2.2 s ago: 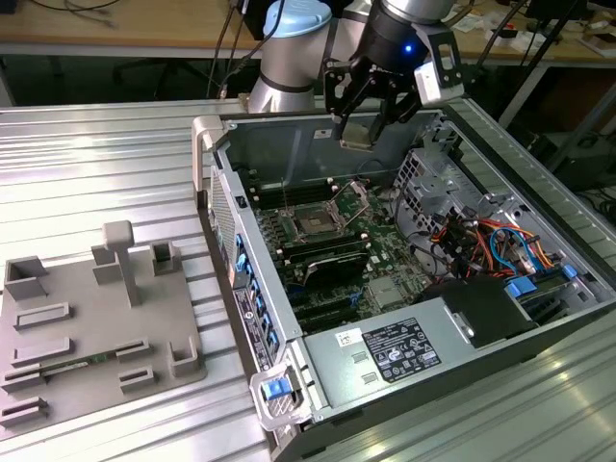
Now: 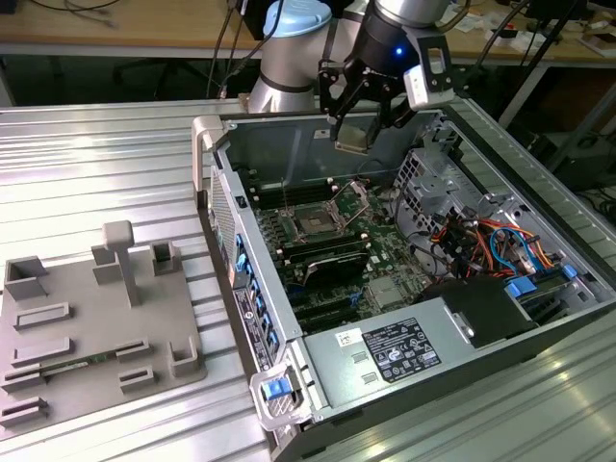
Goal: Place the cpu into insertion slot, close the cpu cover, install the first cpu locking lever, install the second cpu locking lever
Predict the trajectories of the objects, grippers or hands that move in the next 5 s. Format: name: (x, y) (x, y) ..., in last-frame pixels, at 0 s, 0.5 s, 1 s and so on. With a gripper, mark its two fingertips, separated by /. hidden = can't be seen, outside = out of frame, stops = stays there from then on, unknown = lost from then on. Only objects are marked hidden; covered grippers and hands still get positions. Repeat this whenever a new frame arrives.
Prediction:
square CPU chip: (352, 140) (351, 140) (350, 140) (349, 141) (347, 142) (346, 142) (344, 142) (343, 143) (342, 143) stops
gripper: (367, 141)/(336, 136) (366, 141)/(335, 136) (365, 142)/(334, 136) (364, 143)/(333, 137) (363, 144)/(332, 137) (362, 144)/(331, 137) (361, 146)/(330, 138) (360, 146)/(329, 138) (359, 147)/(328, 139) stops

